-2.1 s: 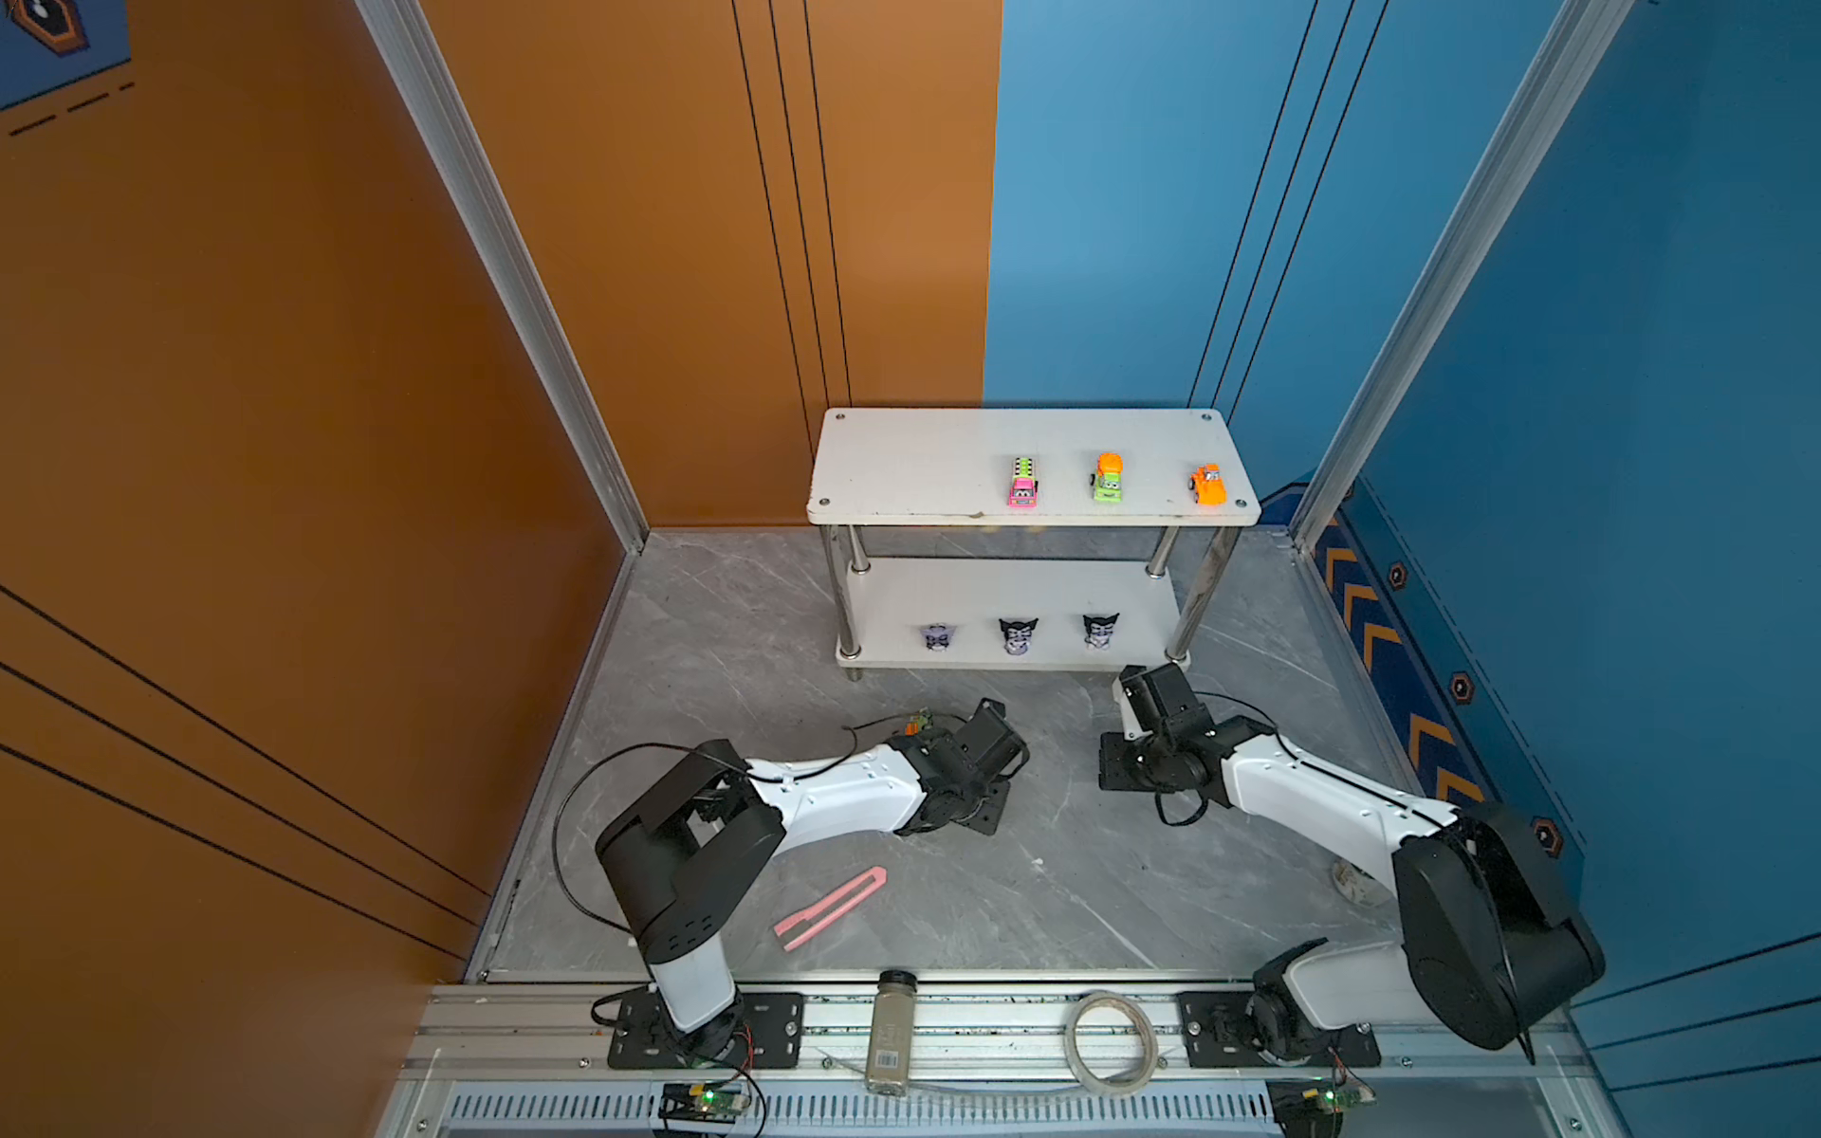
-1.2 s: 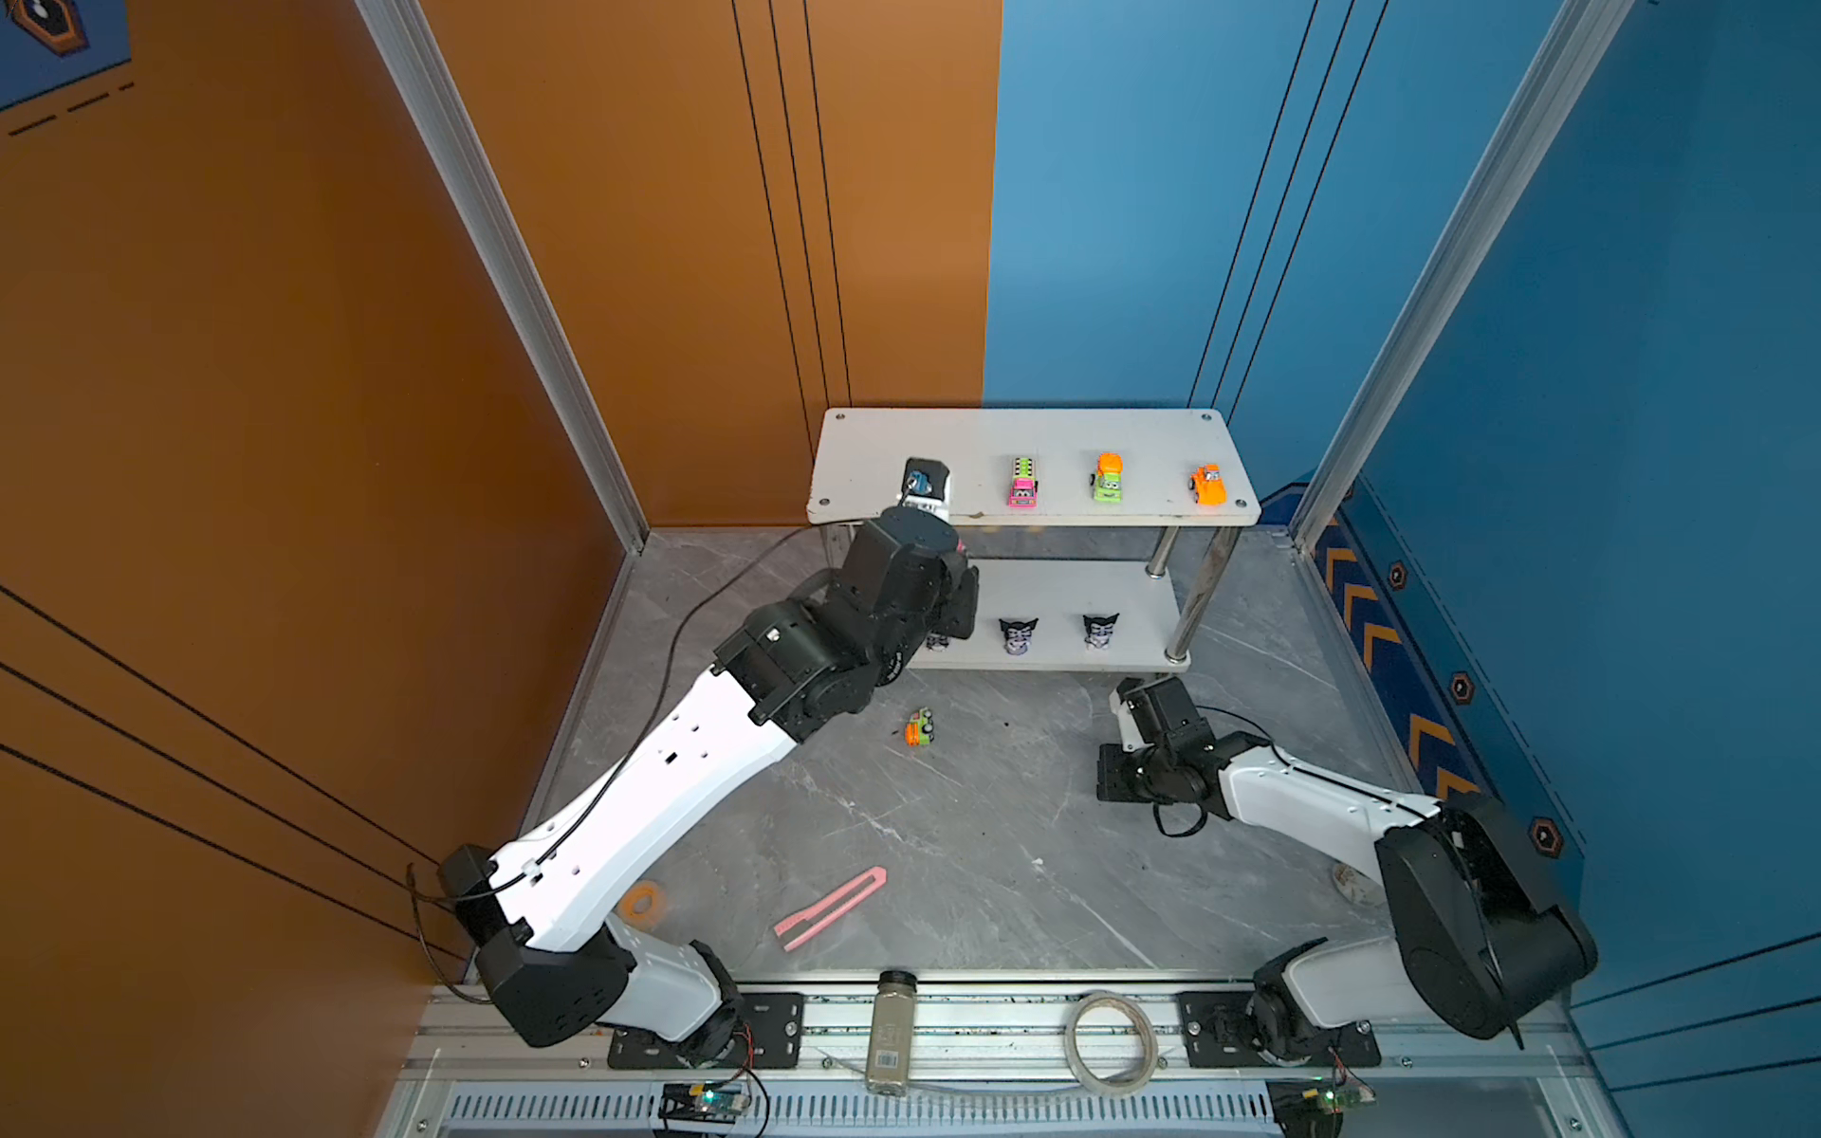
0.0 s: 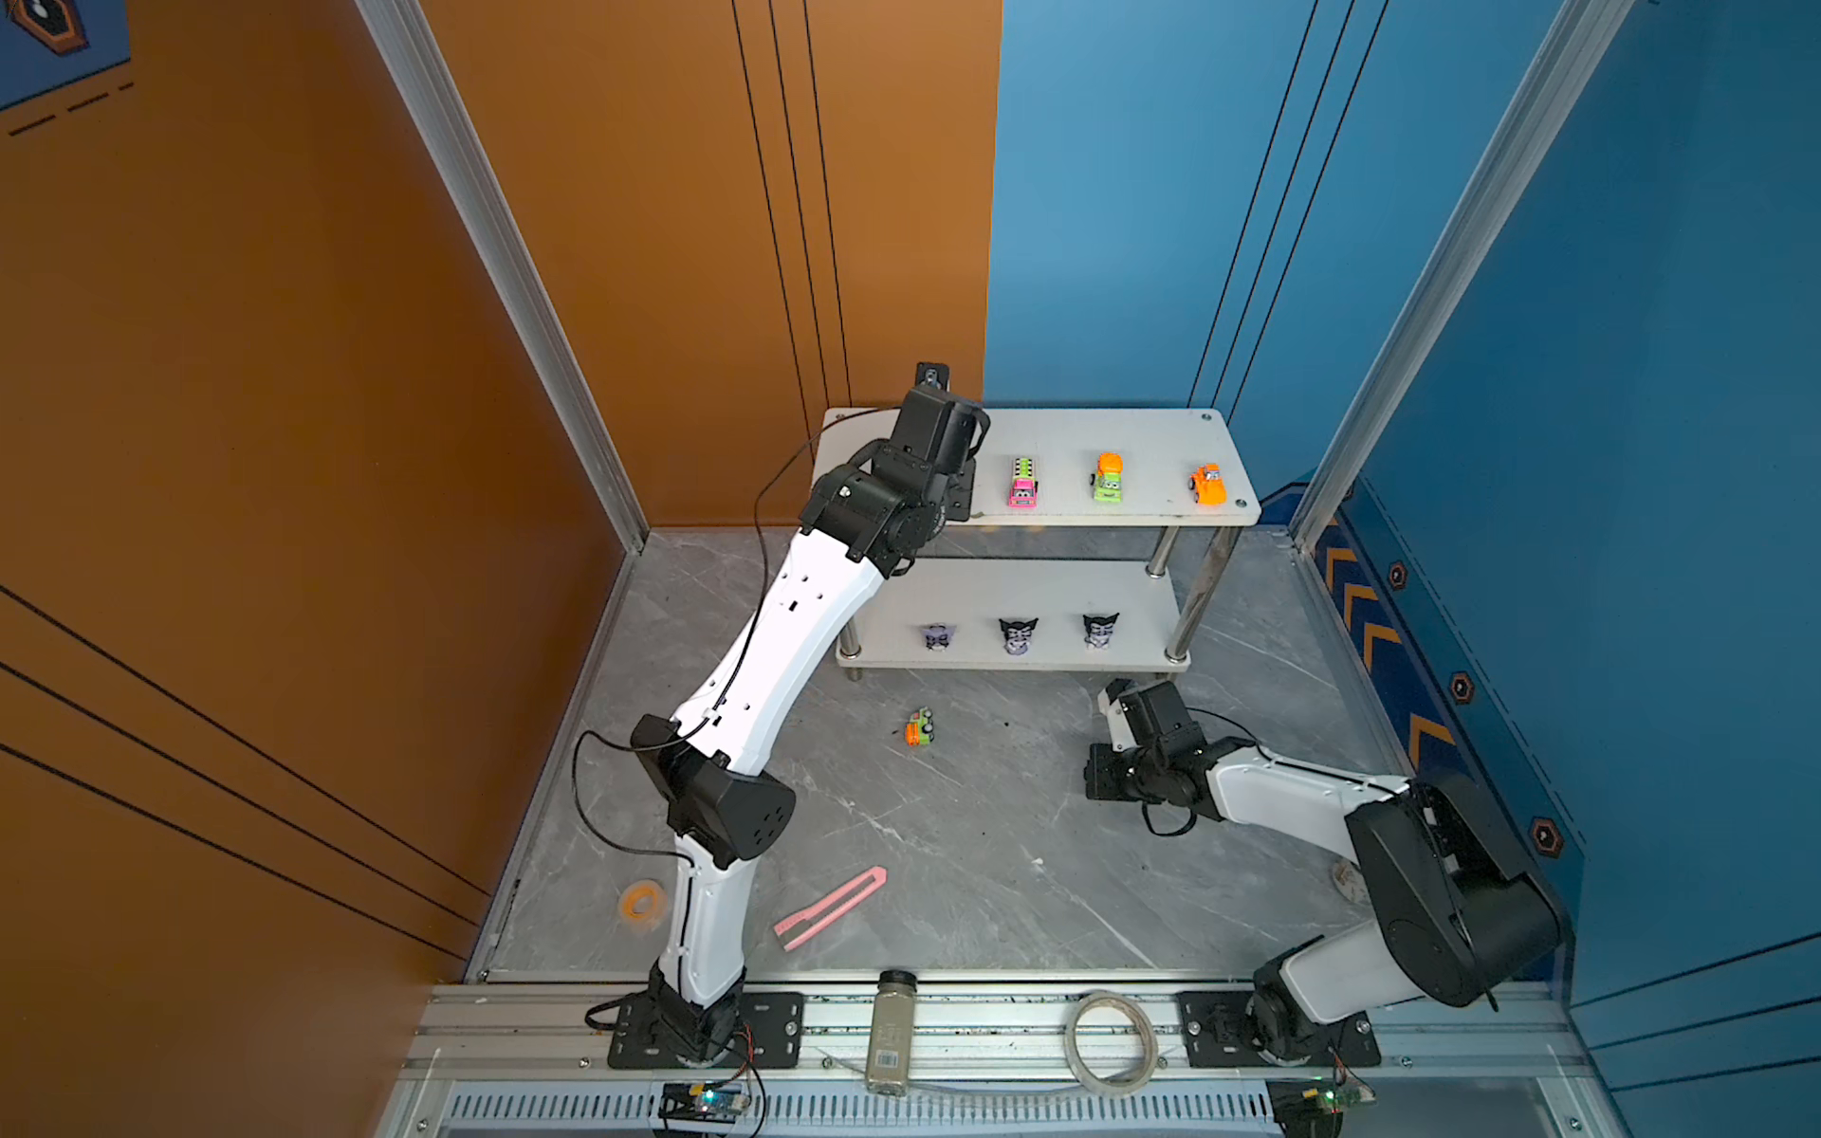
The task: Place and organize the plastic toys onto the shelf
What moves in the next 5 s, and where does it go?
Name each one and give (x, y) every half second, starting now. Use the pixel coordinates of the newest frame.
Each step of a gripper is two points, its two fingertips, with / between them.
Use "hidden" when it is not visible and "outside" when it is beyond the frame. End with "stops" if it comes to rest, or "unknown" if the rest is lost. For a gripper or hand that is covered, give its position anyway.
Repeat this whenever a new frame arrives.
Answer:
robot's left gripper: (920, 466)/(939, 468) (916, 470)/(936, 471) (916, 470)/(936, 472) (918, 475)/(937, 476) (915, 480)/(945, 481) (917, 475)/(946, 477) (921, 479)/(940, 480) (921, 476)/(940, 477) (911, 476)/(952, 479) (856, 541)/(905, 549) (861, 728)/(890, 735)

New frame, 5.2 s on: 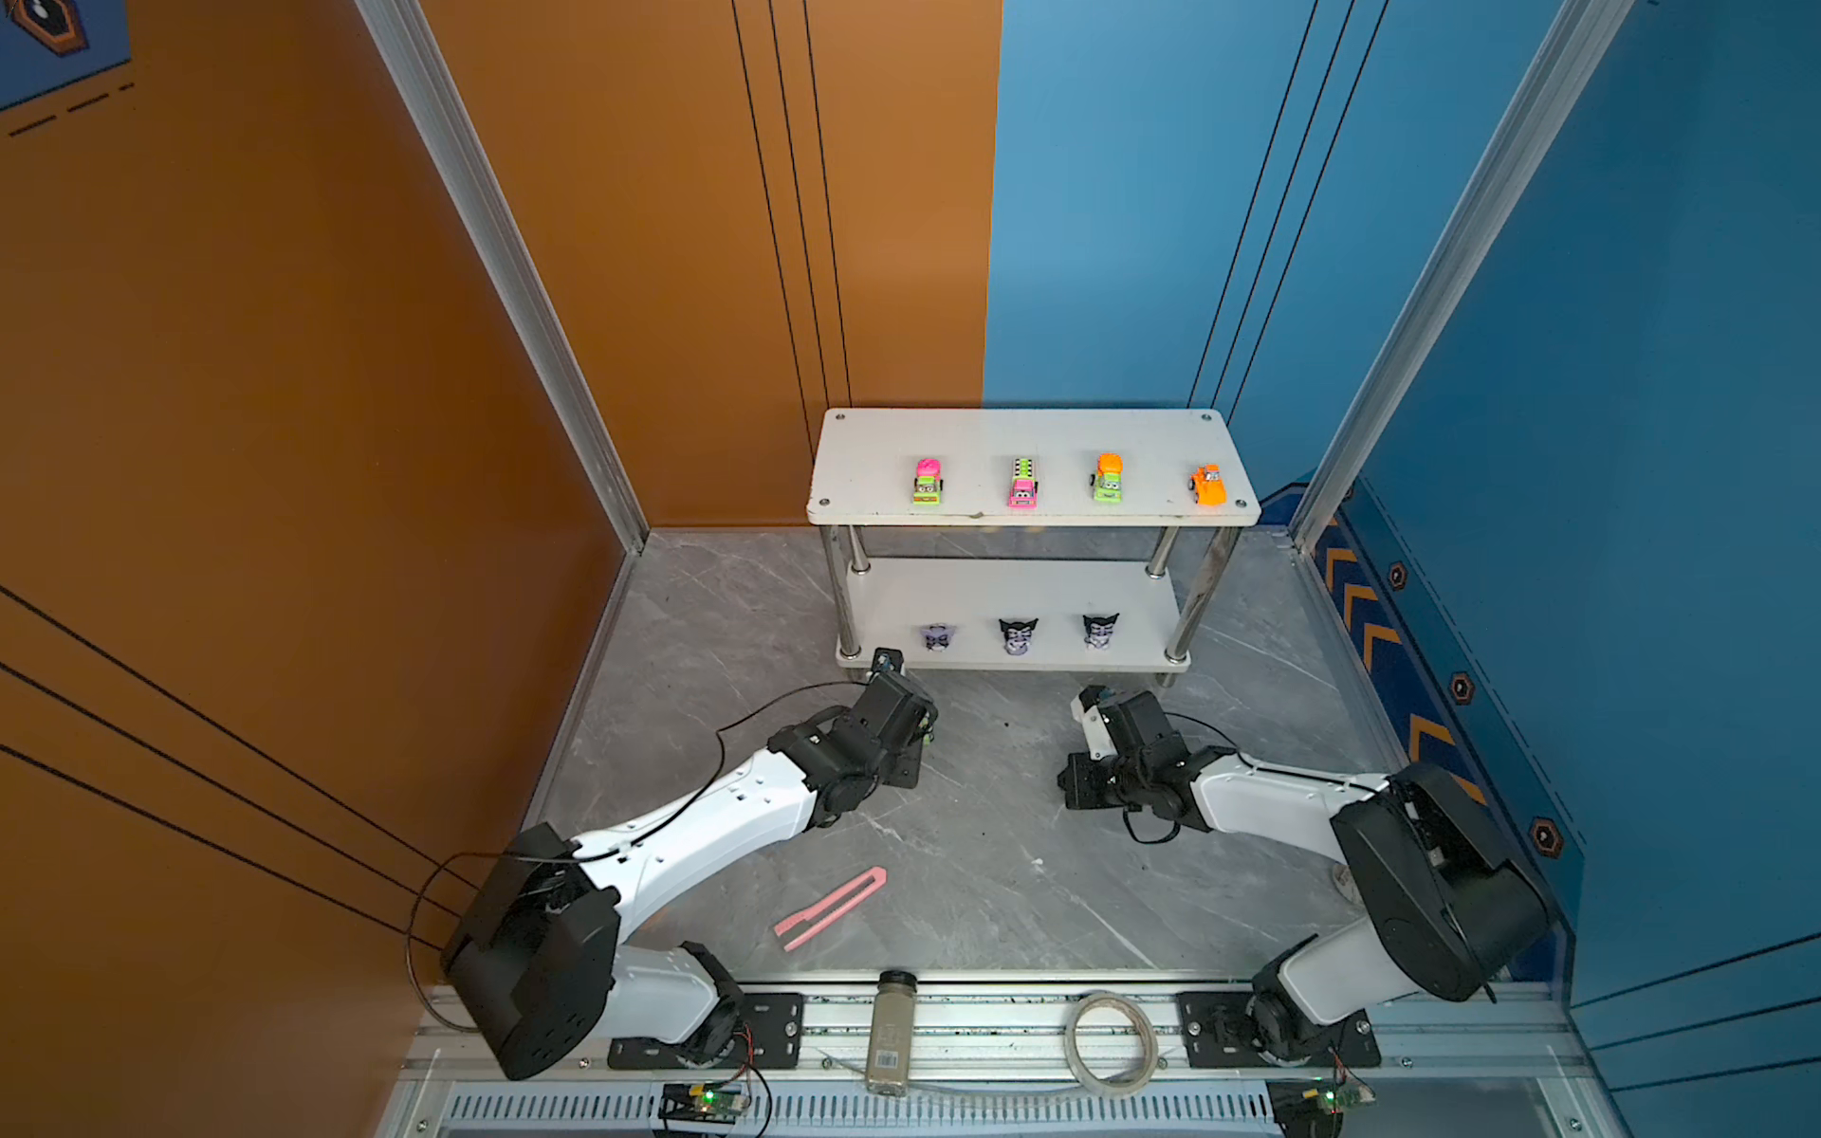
orange and green toy truck: (916, 728) (916, 728) (919, 731) (919, 731) (943, 729) (939, 725) hidden hidden hidden hidden (1021, 799)
robot's left gripper: (889, 738)/(894, 739) (877, 736)/(887, 735) (858, 745)/(868, 743) (866, 753)/(880, 751) (875, 746)/(901, 743) (908, 737)/(938, 737) (931, 718)/(970, 727) (954, 716)/(968, 722) (1016, 758)/(1029, 768) (1006, 783)/(1032, 806) (1026, 788)/(1029, 791)
robot's right gripper: (1058, 782)/(1059, 782) (978, 753)/(980, 752) (917, 727)/(919, 726) (921, 723)/(922, 723) (944, 724)/(945, 724) (983, 755)/(985, 754) (1032, 737)/(1034, 737) (1062, 727)/(1063, 727) (1063, 735)/(1065, 735) (1068, 736)/(1069, 736) (1044, 749)/(1045, 749)

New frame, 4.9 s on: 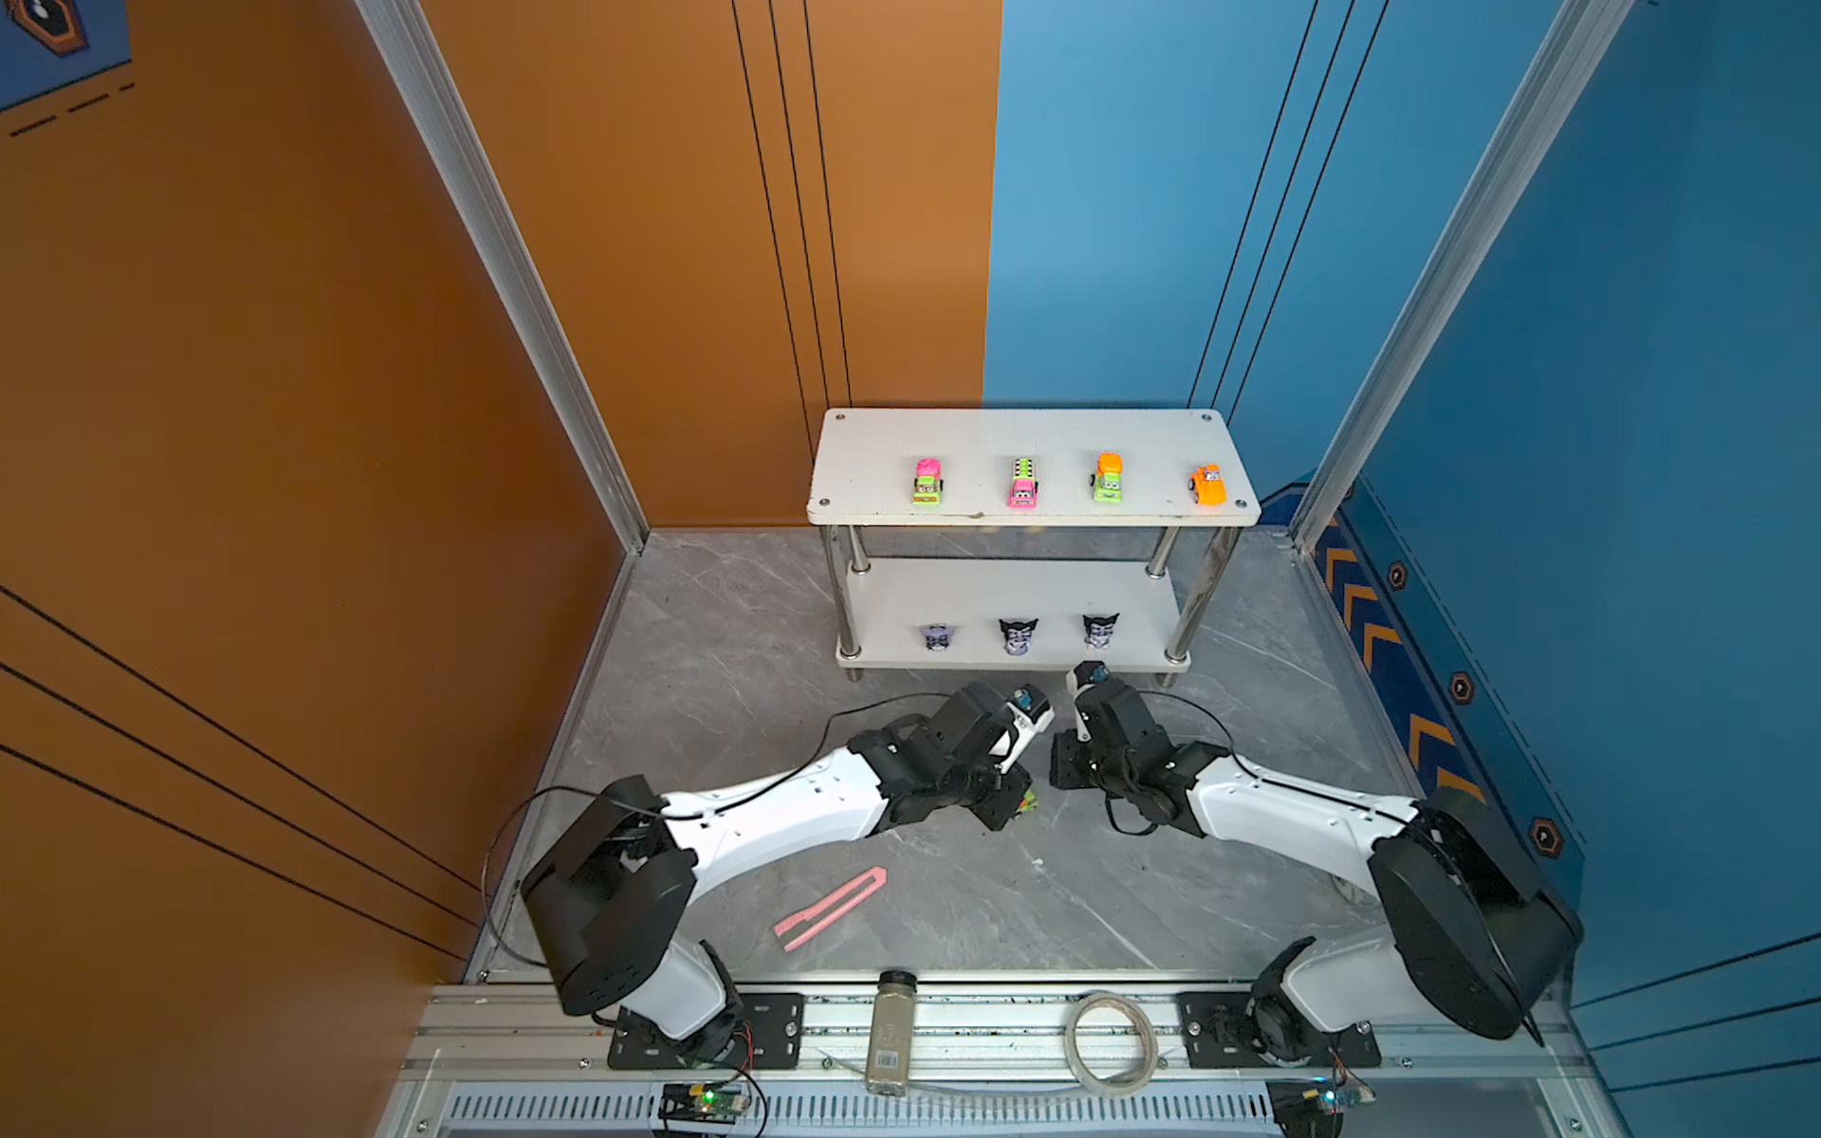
orange and green toy truck: (1021, 799) (1021, 799) hidden hidden (990, 768) hidden hidden hidden hidden hidden hidden
robot's left gripper: (1020, 778)/(1029, 786) (1021, 841)/(1022, 842) (1024, 818)/(1025, 818) (999, 801)/(1000, 801) (982, 780)/(984, 781) (975, 767)/(981, 770) (992, 762)/(1028, 784) (985, 761)/(1025, 779) (996, 749)/(1018, 756) (1002, 754)/(1028, 764) (1013, 759)/(1026, 765)
robot's right gripper: (1054, 749)/(1056, 749) (1015, 751)/(1017, 751) (1012, 764)/(1014, 764) (1021, 775)/(1022, 774) (1021, 779)/(1022, 779) (1034, 776)/(1036, 776) (1078, 748)/(1079, 748) (1112, 745)/(1114, 746) (1113, 758)/(1114, 758) stops

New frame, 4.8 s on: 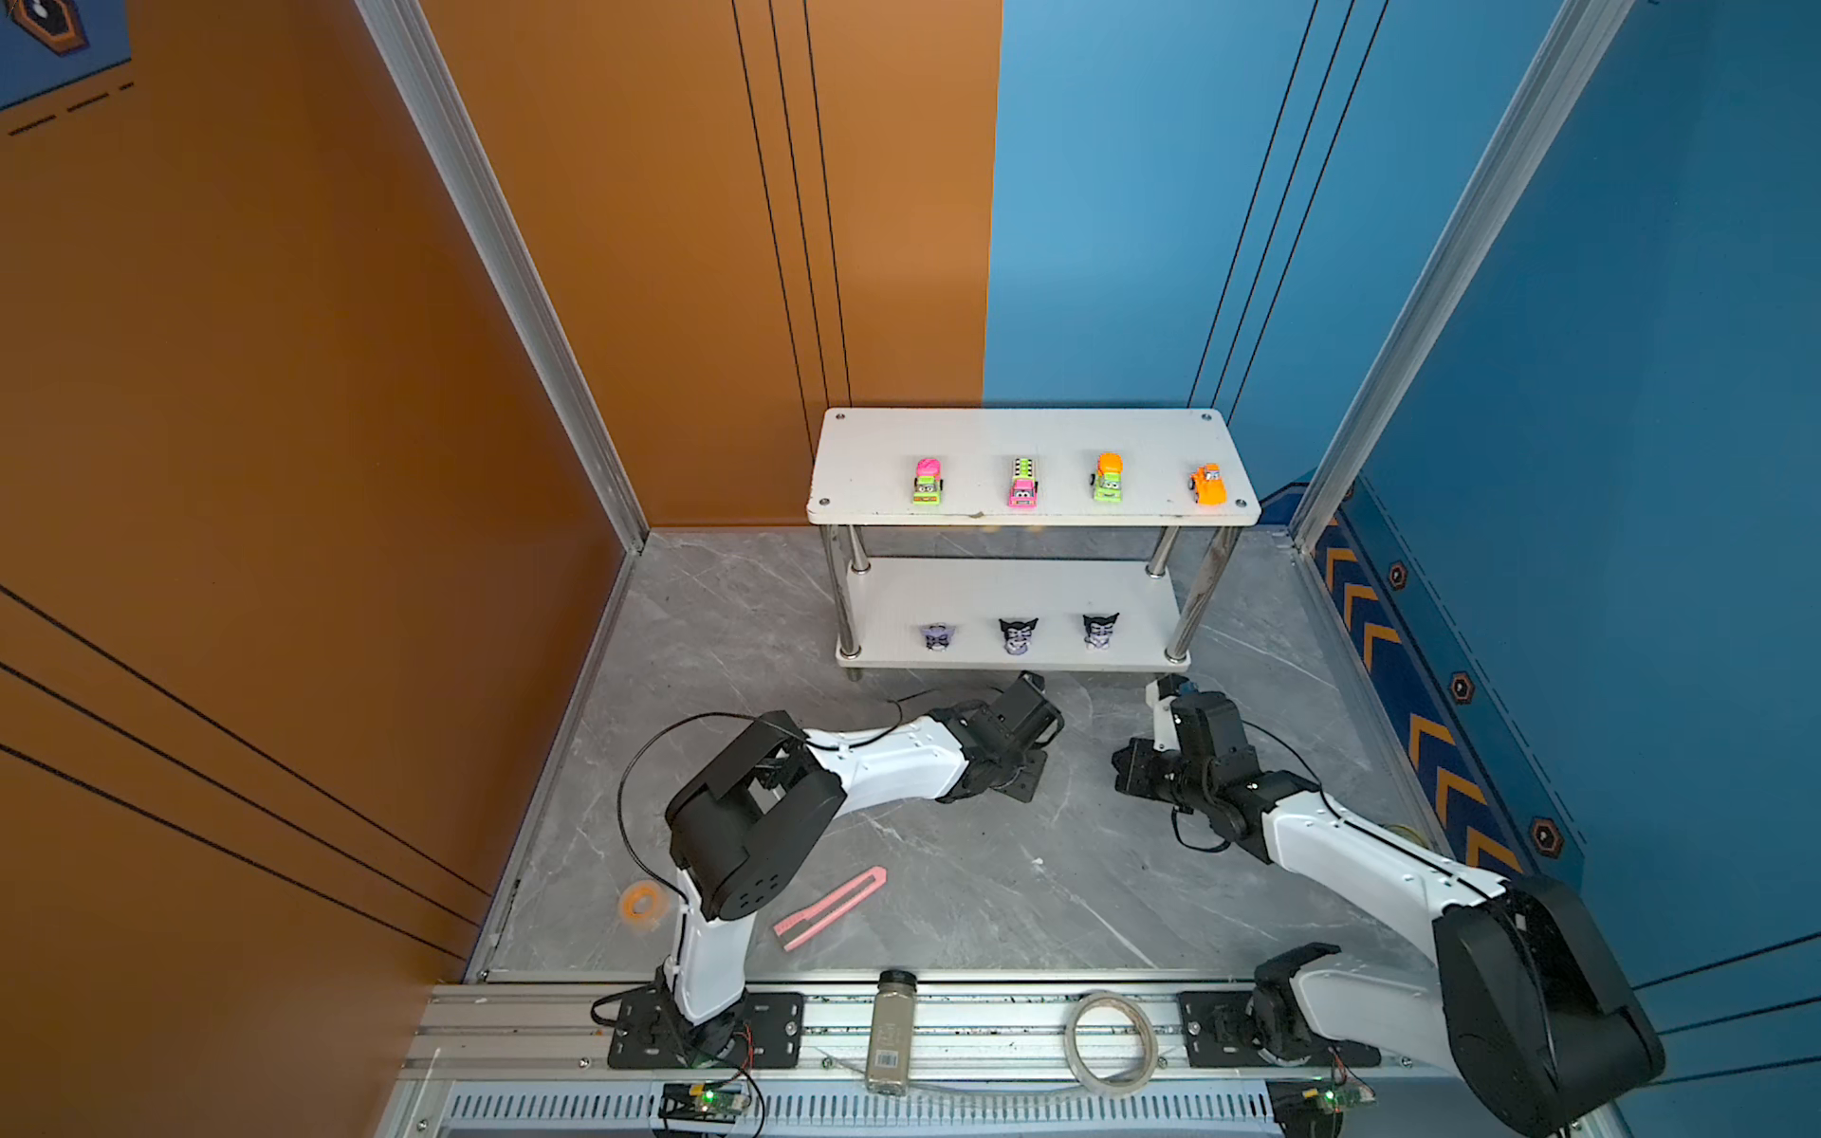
robot's left gripper: (1011, 762)/(1026, 769) (1002, 755)/(1015, 761) (888, 627)/(906, 632) (831, 475)/(850, 479) (840, 476)/(857, 480) (837, 483)/(854, 486) (831, 486)/(860, 489) (838, 491)/(863, 494) (843, 492)/(863, 494) (823, 503)/(844, 505) (726, 552)/(768, 548)

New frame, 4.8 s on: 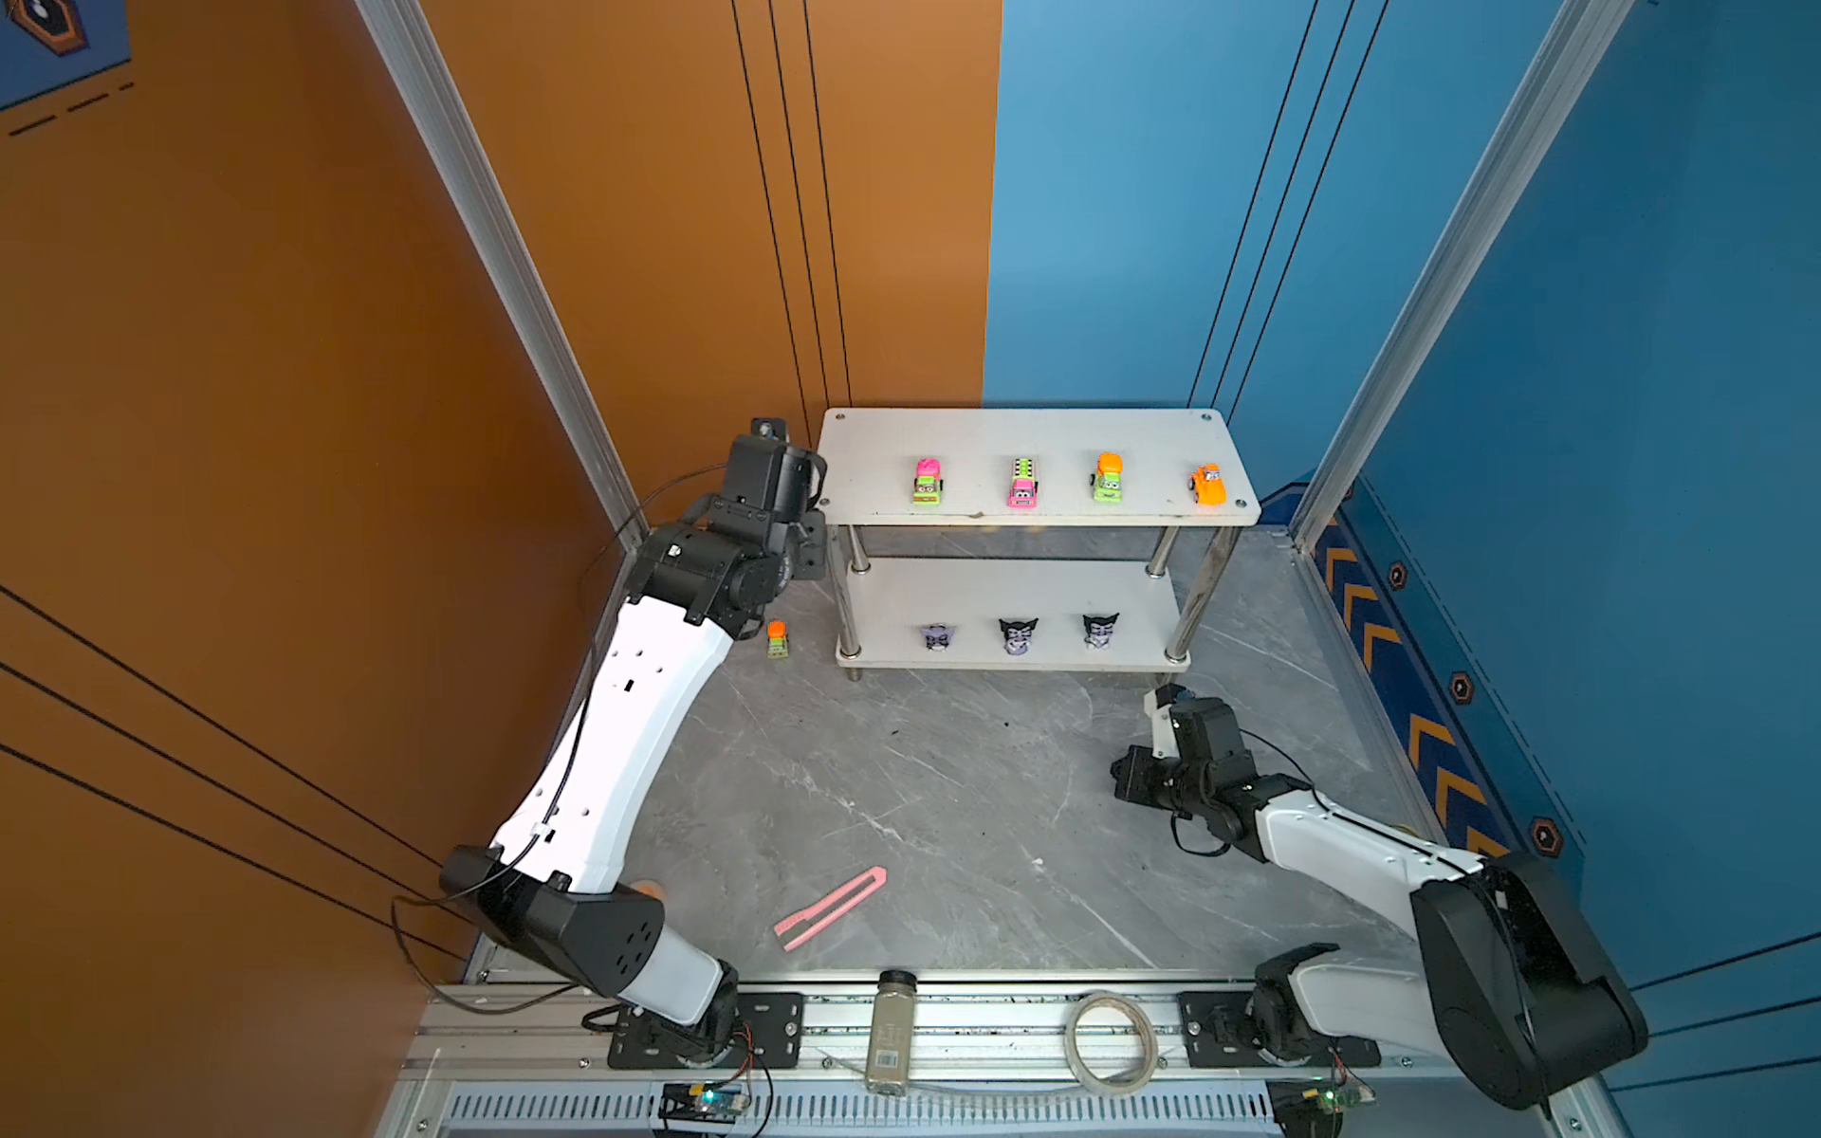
robot's left gripper: (757, 530)/(798, 531) (731, 588)/(776, 578) (756, 642)/(798, 631) (764, 656)/(802, 645) (769, 631)/(799, 622) (771, 641)/(790, 636) (765, 649)/(780, 645) (710, 585)/(729, 580) (810, 461)/(832, 460) (860, 498)/(880, 501) (847, 481)/(868, 483)

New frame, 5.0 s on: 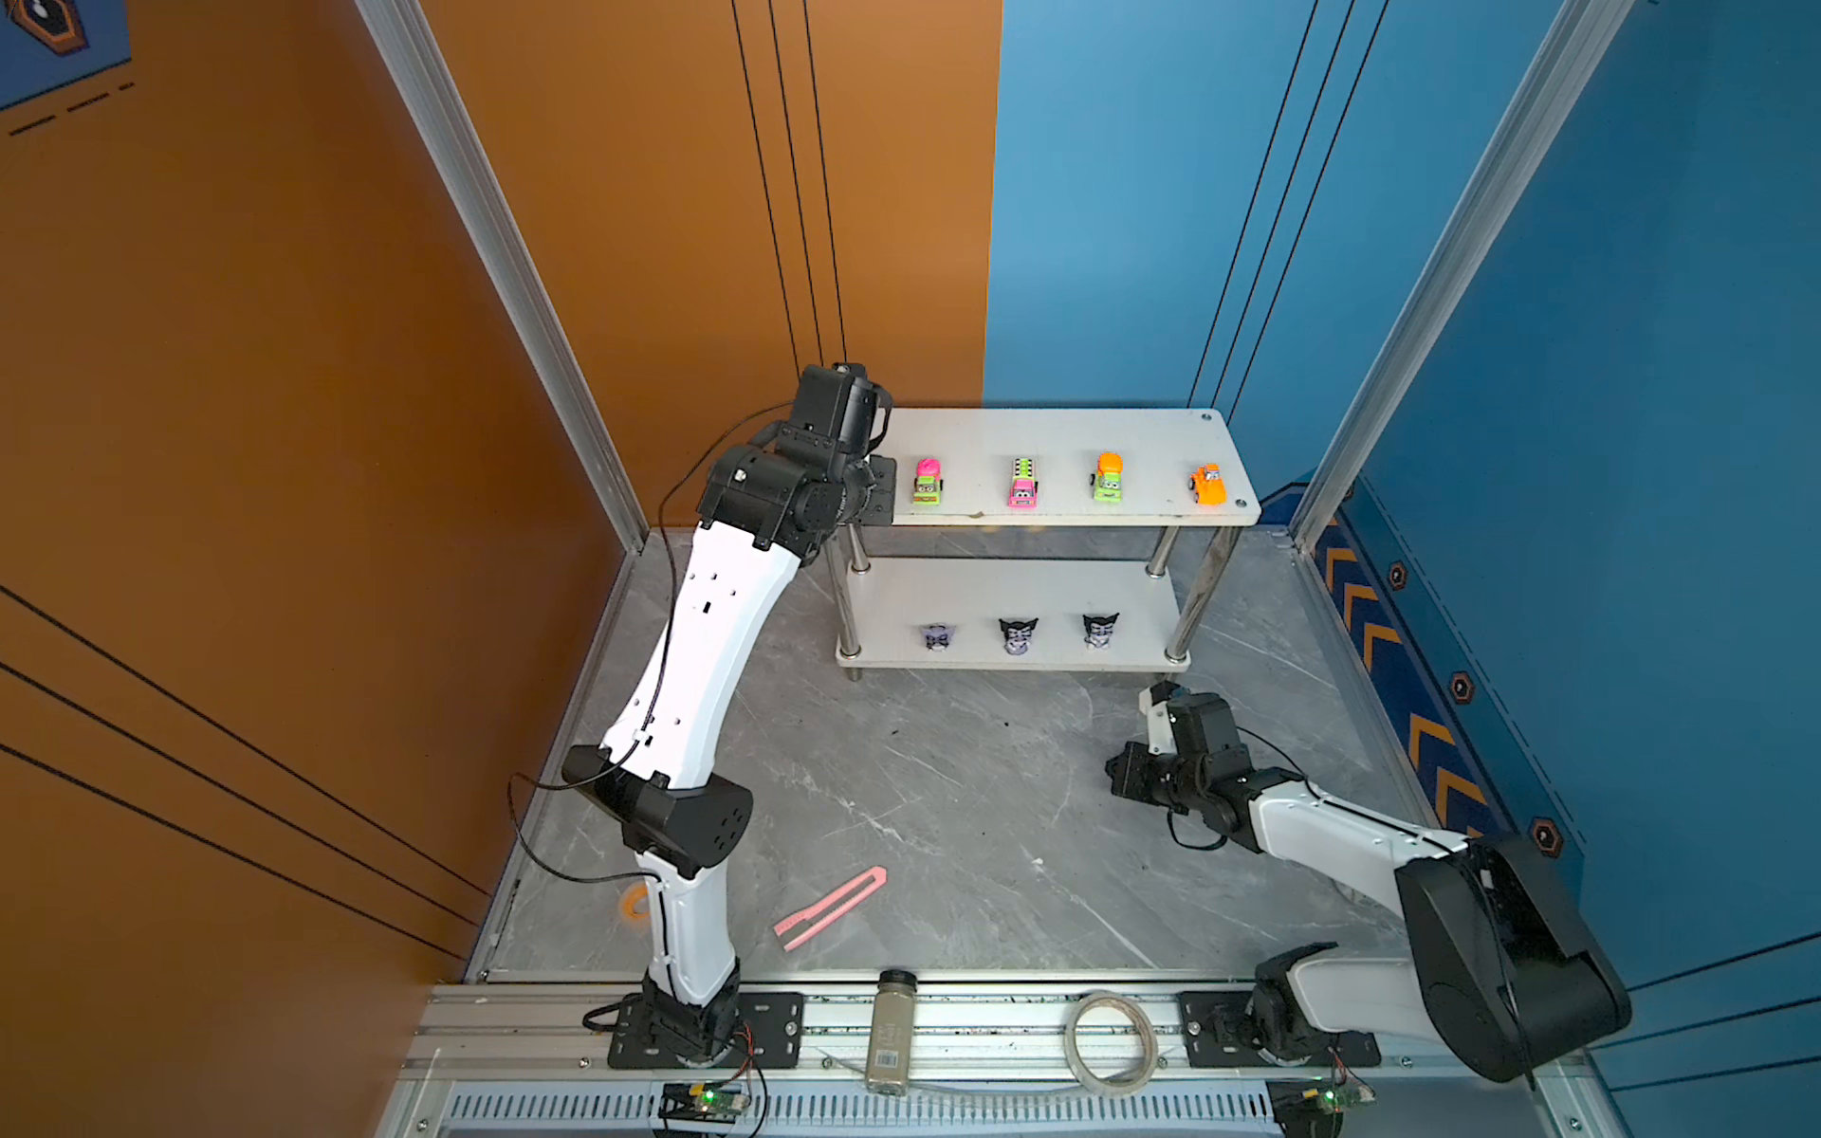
robot's left gripper: (848, 482)/(869, 484) (844, 477)/(865, 479) (839, 484)/(877, 487) (816, 459)/(876, 464) (816, 488)/(857, 493) (838, 496)/(869, 500) (838, 489)/(868, 493) (844, 486)/(871, 489) (834, 481)/(879, 488) (760, 594)/(849, 619) (744, 694)/(825, 714)
robot's right gripper: (1107, 768)/(1109, 768) (1107, 770)/(1109, 771) (1107, 771)/(1109, 771) (1107, 772)/(1109, 772) (1107, 772)/(1109, 772) (1107, 772)/(1109, 772) (1107, 772)/(1109, 772) (1107, 772)/(1109, 772) (1108, 772)/(1109, 772) (1142, 723)/(1177, 731) (1205, 706)/(1281, 732)

